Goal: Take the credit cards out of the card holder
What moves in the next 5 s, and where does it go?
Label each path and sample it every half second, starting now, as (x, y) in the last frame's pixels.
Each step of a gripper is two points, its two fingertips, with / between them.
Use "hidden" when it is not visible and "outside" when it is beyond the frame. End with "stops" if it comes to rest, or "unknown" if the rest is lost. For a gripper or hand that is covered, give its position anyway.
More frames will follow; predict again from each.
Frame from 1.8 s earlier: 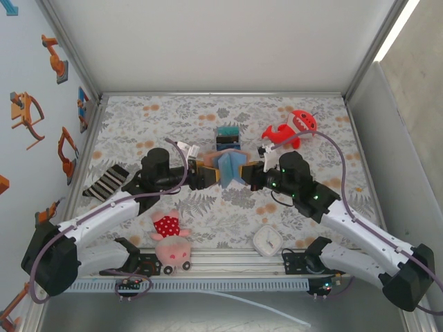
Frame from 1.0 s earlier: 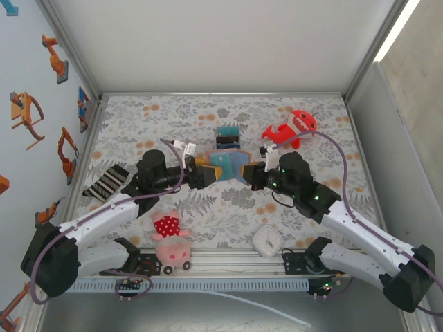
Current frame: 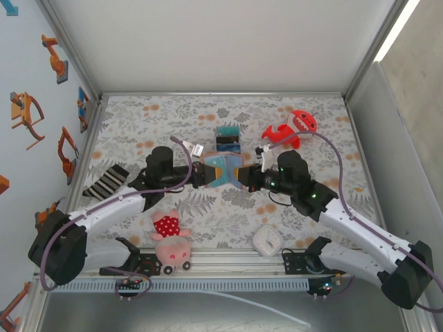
pink card holder with clear sleeves: (223, 169) (223, 170) (222, 171) (222, 172) (222, 171) (227, 175) (237, 182) (241, 179) (242, 181) (237, 188) (235, 192)
teal credit card: (217, 172) (215, 173) (215, 173) (215, 173) (213, 172) (217, 175) (226, 182) (231, 179) (234, 181) (229, 188) (226, 192)
robot's left gripper: (220, 171)/(221, 172) (219, 172)/(219, 173) (220, 175)/(220, 176) (219, 174)/(220, 175) (220, 174)/(220, 175) (222, 173)/(223, 174) (230, 183)/(232, 184) (238, 177)/(240, 177) (239, 180)/(241, 181) (230, 188)/(232, 188) (222, 193)/(228, 192)
robot's right gripper: (234, 171)/(235, 170) (238, 170)/(239, 169) (236, 169)/(236, 169) (226, 168)/(227, 167) (226, 168)/(228, 167) (241, 170)/(248, 168) (263, 169)/(277, 168) (266, 170)/(285, 169) (265, 171)/(290, 171) (262, 173)/(288, 173) (253, 175)/(276, 175)

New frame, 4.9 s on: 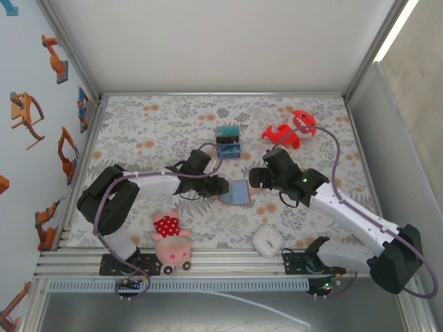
robot's left gripper: (224, 192)/(229, 191) (216, 191)/(223, 191) (220, 190)/(227, 190) (211, 184)/(231, 186) (192, 178)/(215, 182) (203, 182)/(216, 185) (210, 188)/(219, 191) (214, 191)/(222, 193) stops
robot's right gripper: (255, 175)/(278, 175) (252, 172)/(272, 172) (254, 172)/(272, 173) (258, 175)/(273, 176) (249, 182)/(260, 183) (234, 189)/(241, 191) (233, 195)/(237, 196) (234, 194)/(237, 195) (231, 192)/(234, 193) stops

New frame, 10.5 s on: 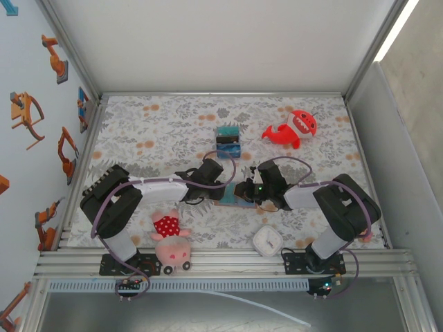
teal credit card: (228, 194) (228, 194) (230, 193) (231, 193) (239, 194) (239, 194) (239, 194) (240, 193) (242, 190) (249, 185) (242, 184)
robot's left gripper: (215, 189)/(222, 191) (216, 189)/(222, 191) (218, 189)/(223, 191) (218, 189)/(223, 191) (215, 189)/(222, 192) (209, 183)/(230, 190) (212, 187)/(233, 195) (212, 187)/(233, 196) (212, 187)/(233, 195) (211, 179)/(233, 187) (196, 165)/(217, 175)
robot's right gripper: (233, 192)/(234, 193) (235, 192)/(235, 192) (237, 192)/(237, 192) (239, 192)/(239, 192) (245, 193)/(245, 193) (245, 194)/(245, 194) (245, 193)/(246, 194) (239, 193)/(242, 195) (243, 191)/(243, 191) (250, 187)/(250, 187) (242, 181)/(242, 181)

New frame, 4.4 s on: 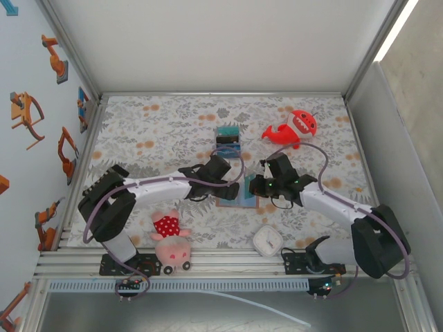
teal credit card: (250, 185) (243, 185) (236, 184) (230, 183) (229, 179) (227, 176) (226, 174) (227, 178) (228, 182) stops
robot's left gripper: (211, 182)/(233, 190) (198, 167)/(220, 175) (207, 165)/(219, 181) (223, 173)/(226, 182) (225, 182)/(225, 183) (217, 182)/(217, 182) (216, 174)/(216, 174) (212, 167)/(216, 176) (213, 156)/(217, 172) (221, 169)/(222, 182) (227, 182)/(227, 183)
robot's right gripper: (250, 188)/(250, 188) (245, 182)/(245, 182) (233, 181)/(233, 181) (232, 187)/(232, 187) (233, 187)/(234, 184) (232, 188)/(235, 181) (225, 180)/(226, 175) (228, 179)/(228, 179) (231, 182)/(231, 182) (233, 186)/(233, 186) (233, 186)/(233, 186)

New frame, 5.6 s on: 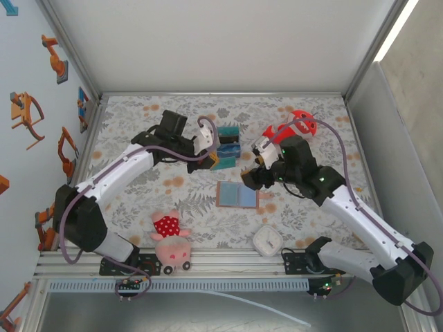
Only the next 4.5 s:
teal credit card: (223, 163) (219, 129) (222, 128) (224, 128) stops
robot's left gripper: (217, 163)/(217, 163) (214, 130)/(214, 131) (218, 129)/(218, 129) (220, 127)/(220, 127) (224, 129)/(224, 129) (225, 128)/(225, 129) (224, 129)/(224, 129) (223, 132)/(223, 132) (221, 134)/(222, 138) (220, 128)/(222, 134)
robot's right gripper: (242, 174)/(255, 162) (255, 160)/(273, 154) (264, 157)/(285, 155) (268, 155)/(289, 154) (269, 155)/(290, 154) (269, 155)/(290, 154) (269, 155)/(290, 154) (268, 156)/(289, 154) stops

